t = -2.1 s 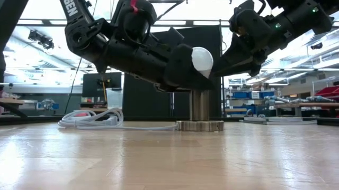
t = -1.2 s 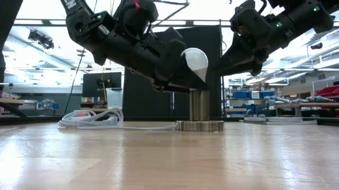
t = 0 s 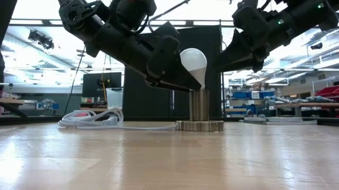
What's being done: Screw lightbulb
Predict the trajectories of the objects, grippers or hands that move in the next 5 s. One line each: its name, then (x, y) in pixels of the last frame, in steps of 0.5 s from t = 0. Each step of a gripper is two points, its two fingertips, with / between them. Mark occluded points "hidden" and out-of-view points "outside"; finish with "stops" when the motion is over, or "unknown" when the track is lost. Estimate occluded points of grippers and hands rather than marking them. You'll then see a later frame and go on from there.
robot's left gripper: (191, 88)/(201, 85) (191, 88)/(201, 84) (191, 88)/(201, 84) (190, 89)/(201, 85) (190, 90)/(200, 87) (187, 95)/(196, 93) (192, 103)/(202, 103) (198, 106)/(211, 108) (200, 109)/(210, 110) stops
robot's right gripper: (213, 66)/(216, 71) (213, 66)/(216, 71) (213, 66)/(216, 71) (214, 66)/(217, 70) (214, 66)/(217, 70) (214, 61)/(217, 66) (215, 60)/(217, 65) (214, 59)/(217, 64) (217, 56)/(220, 61) (224, 35)/(222, 42) (214, 76)/(215, 78)

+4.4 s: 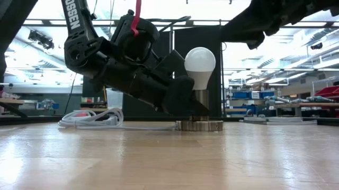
white lightbulb: (200, 67) (200, 67) (201, 67) (202, 65) (204, 63) (205, 61) (206, 60) (204, 61) stops
robot's left gripper: (200, 109)/(209, 111) (199, 111)/(209, 111) (198, 114)/(208, 114) (206, 116)/(213, 116) stops
robot's right gripper: (222, 32)/(219, 39) (218, 70)/(218, 73) (209, 90)/(210, 89) (222, 98)/(213, 95) (218, 81)/(207, 78) (202, 86)/(193, 80) (200, 72)/(191, 71) (198, 70)/(190, 72) (196, 73)/(191, 74) (196, 75)/(192, 77) (198, 81)/(193, 83)

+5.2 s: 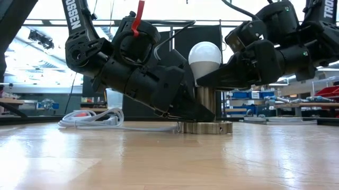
white lightbulb: (205, 63) (204, 63) (204, 63) (203, 63) (204, 63) (208, 63) (212, 63) stops
robot's right gripper: (198, 83)/(194, 85) (218, 73)/(209, 78) (224, 60)/(210, 63) (227, 65)/(208, 69) (220, 68)/(199, 71) (217, 74)/(197, 75) (210, 72)/(193, 75) (202, 43)/(188, 49) (222, 17)/(213, 26) (228, 68)/(221, 76) (203, 73)/(200, 80)

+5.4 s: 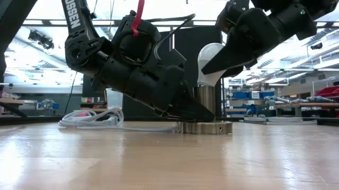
white lightbulb: (212, 63) (211, 63) (212, 63) (211, 63) (211, 62) (208, 61) (204, 61) (207, 59) (207, 60) (204, 62) (203, 63)
robot's right gripper: (204, 72)/(201, 79) (202, 72)/(200, 79) (209, 67)/(207, 77) (200, 75)/(198, 84) (195, 73)/(195, 81) (191, 74)/(191, 79) (192, 80)/(193, 83) (194, 84)/(195, 87) (200, 78)/(199, 86) (202, 76)/(199, 84) (203, 79)/(201, 87)

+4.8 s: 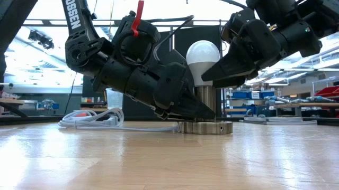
white lightbulb: (203, 62) (203, 63) (203, 63) (208, 61) (206, 61) (205, 59) (206, 58) (207, 56) (207, 54) (205, 53) (203, 52)
robot's right gripper: (203, 79)/(201, 87) (201, 78)/(200, 87) (208, 78)/(204, 86) (209, 78)/(206, 85) (203, 75)/(201, 82) (202, 82)/(193, 87) (217, 73)/(194, 79) (211, 65)/(191, 72) (208, 65)/(192, 71) (204, 69)/(193, 74) (203, 71)/(194, 75)

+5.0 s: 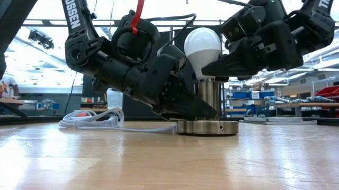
white lightbulb: (203, 52) (204, 55) (205, 58) (205, 58) (205, 58) (205, 57) (205, 57) (204, 56) (205, 56) (205, 57) (208, 58)
robot's right gripper: (203, 71)/(194, 75) (202, 74)/(195, 78) (207, 78)/(195, 85) (210, 65)/(193, 76) (203, 64)/(187, 74) (201, 60)/(185, 70) (208, 63)/(191, 70) (207, 57)/(189, 66) (199, 61)/(186, 69) (192, 65)/(186, 73) (194, 68)/(191, 76)

